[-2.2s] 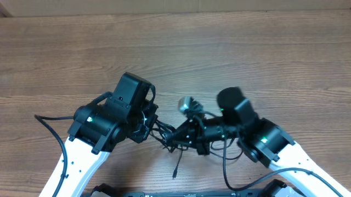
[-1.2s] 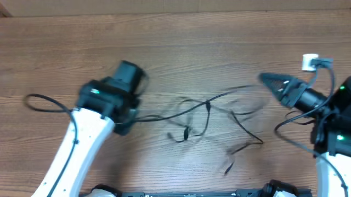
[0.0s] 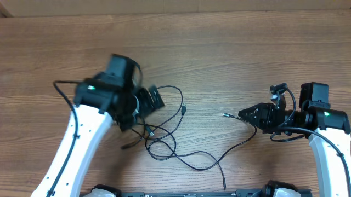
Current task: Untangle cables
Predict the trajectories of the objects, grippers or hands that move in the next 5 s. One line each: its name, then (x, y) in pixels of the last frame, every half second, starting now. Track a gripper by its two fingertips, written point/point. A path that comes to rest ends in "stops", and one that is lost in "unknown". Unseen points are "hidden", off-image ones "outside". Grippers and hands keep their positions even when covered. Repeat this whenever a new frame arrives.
black cable with silver plug: (181, 141) (181, 141) (181, 141) (180, 138) (175, 126) (175, 123) (175, 122) (175, 122) (177, 113) (184, 95) (191, 84)
black cable with large USB plugs: (149, 117) (149, 117) (149, 117) (149, 117) (149, 117) (150, 119) (150, 119) (150, 119) (151, 115) (157, 104) (163, 96)
thin black cable with small plugs: (167, 149) (167, 149) (167, 149) (167, 148) (166, 144) (166, 141) (166, 141) (166, 141) (167, 136) (170, 122) (173, 111)
robot's left gripper: (139, 124)/(164, 108) (151, 149)/(172, 131) (161, 149)/(173, 138) (175, 144)/(181, 139) (177, 110)/(180, 108) (163, 114)/(188, 103) (159, 90)/(182, 80) (154, 108)/(172, 87) (171, 91)/(171, 90) (199, 35)/(200, 35) (198, 36)/(198, 36)
robot's right gripper: (241, 115)/(246, 118) (240, 119)/(245, 122) (235, 116)/(250, 125) (242, 119)/(263, 128) (247, 121)/(270, 129) stops

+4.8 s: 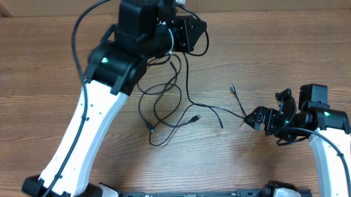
black cable with silver plug: (192, 82) (190, 88) (186, 93) (181, 93) (177, 93) (175, 94) (173, 94) (173, 93) (171, 94) (171, 99) (175, 103)
robot's left gripper: (204, 26)/(204, 26) (192, 42)/(192, 42) (186, 51)/(186, 51) (180, 53)/(180, 53) (160, 52)/(160, 52) (160, 52)/(160, 52) (157, 51)/(157, 51) (157, 46)/(158, 46) (156, 52)/(156, 52) (169, 62)/(169, 62) (181, 77)/(181, 77)
robot's right gripper: (247, 121)/(270, 129) (249, 109)/(271, 116) (244, 93)/(257, 110) (200, 123)/(217, 125) (171, 127)/(197, 125) (168, 122)/(193, 122) (168, 124)/(194, 121) (158, 116)/(182, 105) (170, 105)/(170, 105) (177, 102)/(177, 102) (183, 94)/(185, 92)

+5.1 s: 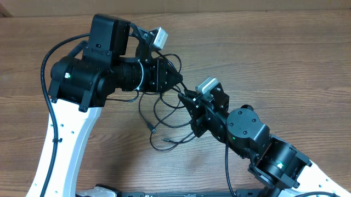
black cable with silver plug: (177, 104) (177, 106) (180, 108) (180, 105) (205, 100) (285, 88) (296, 89) (265, 72) (301, 74) (308, 76) (317, 82)
black cable with large USB plugs: (163, 96) (163, 96) (163, 96) (163, 96) (164, 96) (169, 95) (179, 93) stops
thin black cable with small plugs: (172, 114) (172, 114) (172, 114) (173, 114) (177, 113) (197, 112) (213, 114) (214, 115) (218, 115) stops
robot's left gripper: (181, 78)/(181, 78) (182, 80)/(182, 80) (182, 79)/(182, 79) (182, 82)/(182, 82) (156, 81)/(183, 81) (146, 83)/(176, 82) (146, 83)/(176, 82) (146, 83)/(176, 82) (139, 81)/(170, 80) stops
robot's right gripper: (183, 94)/(187, 91) (180, 97)/(194, 87) (187, 116)/(212, 95) (179, 93)/(183, 89) (210, 72)/(210, 72) outside (310, 25)/(310, 25) (268, 38)/(268, 38) (305, 48)/(305, 48) (236, 56)/(236, 56) outside

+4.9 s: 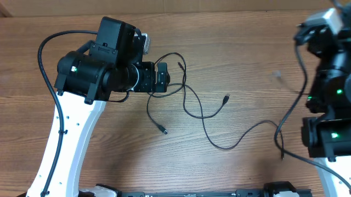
black cable with silver plug: (313, 77) (332, 106) (345, 136) (339, 158) (331, 170) (332, 171) hidden hidden hidden (335, 171) hidden
robot's right gripper: outside outside outside outside outside outside (335, 160)/(326, 179) (344, 147)/(344, 147) (349, 100)/(340, 120) (347, 124)/(332, 149) (346, 160)/(333, 181)

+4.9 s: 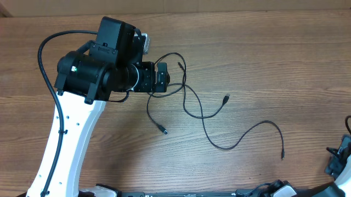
black cable with silver plug: hidden hidden hidden (350, 97) (349, 82) stops
robot's right gripper: (349, 150)/(337, 173) (348, 175)/(335, 189) (341, 173)/(341, 174) outside outside (319, 78)/(319, 103) (222, 88)/(242, 96) (192, 85)/(211, 84) (183, 90)/(194, 88) (181, 93)/(189, 91) (191, 88)/(191, 88)

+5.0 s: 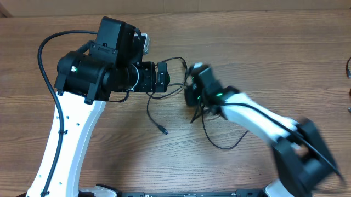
black cable with large USB plugs: (179, 94) (203, 81) (226, 68) (250, 55) (243, 43) (238, 35) (237, 34) (249, 40) (281, 56) (293, 60) (292, 67)
thin black cable with small plugs: (219, 116) (226, 117) (232, 118) (239, 119) (233, 119) (229, 119) (229, 119) (231, 120) (237, 120) stops
robot's right gripper: (191, 88)/(191, 88) (242, 43)/(242, 43) outside (265, 9)/(265, 9) outside (262, 37)/(262, 37) outside outside outside outside outside

